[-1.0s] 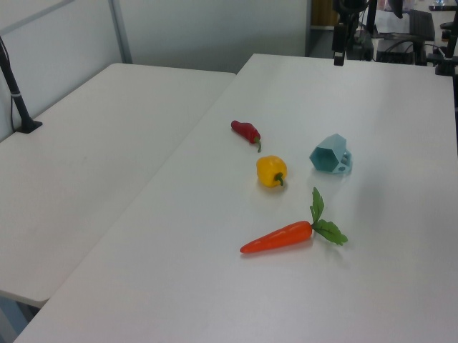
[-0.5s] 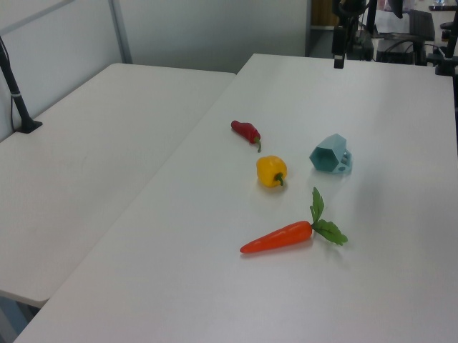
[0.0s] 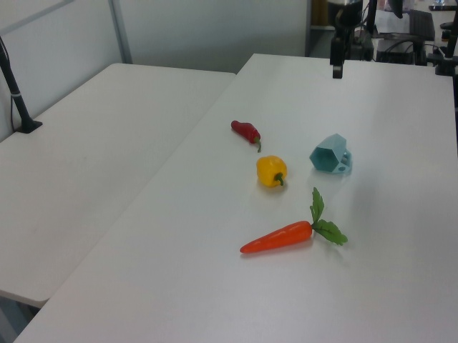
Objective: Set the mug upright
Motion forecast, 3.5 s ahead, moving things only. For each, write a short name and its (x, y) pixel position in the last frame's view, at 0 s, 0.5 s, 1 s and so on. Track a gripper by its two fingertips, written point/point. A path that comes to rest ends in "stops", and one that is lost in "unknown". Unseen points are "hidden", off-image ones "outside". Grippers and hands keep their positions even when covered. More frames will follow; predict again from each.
light blue faceted mug: (331, 154) (331, 154) (331, 154) (331, 154) (335, 143) (336, 126) (322, 141) (314, 155)
robot gripper: (336, 79)/(339, 74) (330, 126)/(333, 115) (329, 158)/(328, 144) (329, 158)/(329, 150) (333, 143)/(333, 139) (333, 126)/(333, 123) (318, 139)/(319, 135) (311, 145)/(313, 140)

